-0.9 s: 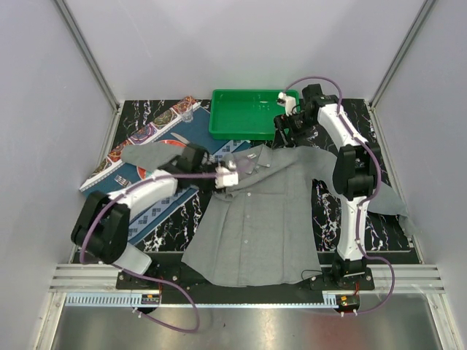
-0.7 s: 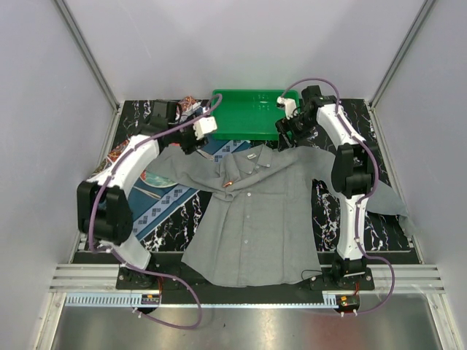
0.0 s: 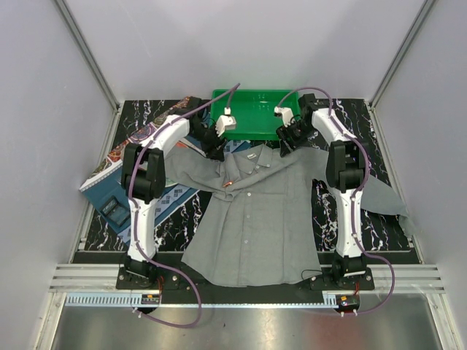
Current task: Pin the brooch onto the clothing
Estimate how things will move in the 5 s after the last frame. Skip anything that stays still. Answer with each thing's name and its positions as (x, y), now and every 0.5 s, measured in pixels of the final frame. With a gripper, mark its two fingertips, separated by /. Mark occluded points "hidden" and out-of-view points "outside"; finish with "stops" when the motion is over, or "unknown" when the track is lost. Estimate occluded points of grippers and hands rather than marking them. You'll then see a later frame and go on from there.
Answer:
grey button-up shirt: (261, 207) (261, 207) (261, 205) (261, 205) (259, 197) (257, 188) stops
orange flower brooch: (228, 184) (228, 184) (227, 183) (226, 182) (223, 172) (222, 156) stops
robot's left gripper: (221, 151)/(225, 160) (229, 158)/(229, 158) (219, 156)/(219, 156) (203, 168)/(203, 168) (210, 143)/(210, 143) (207, 108)/(213, 117) (161, 122)/(173, 130) (126, 146)/(139, 150) (122, 151)/(136, 154) (128, 154)/(129, 155) (100, 149)/(100, 149)
robot's right gripper: (282, 156)/(290, 150) (283, 155)/(284, 154) (283, 150)/(283, 150) (283, 145)/(283, 145) (283, 135)/(283, 135) (284, 126)/(294, 116) (284, 144)/(294, 134) (268, 164)/(277, 154) (269, 165)/(277, 156) (269, 166)/(277, 157) (276, 182)/(283, 173)

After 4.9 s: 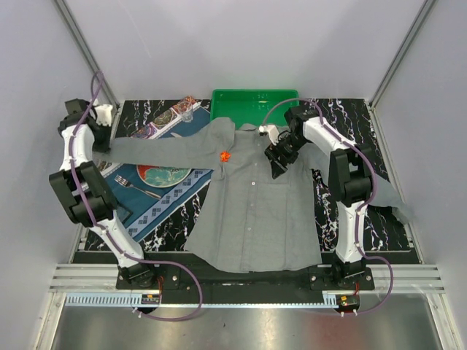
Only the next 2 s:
robot's left gripper: (108, 152)/(108, 152) (91, 150)/(92, 150) (124, 149)/(140, 159) (208, 214)/(208, 227) (205, 220)/(205, 230)
robot's right gripper: (274, 177)/(280, 168) (285, 192)/(291, 182) (282, 194)/(287, 183) (290, 214)/(294, 207) (296, 222)/(299, 215)

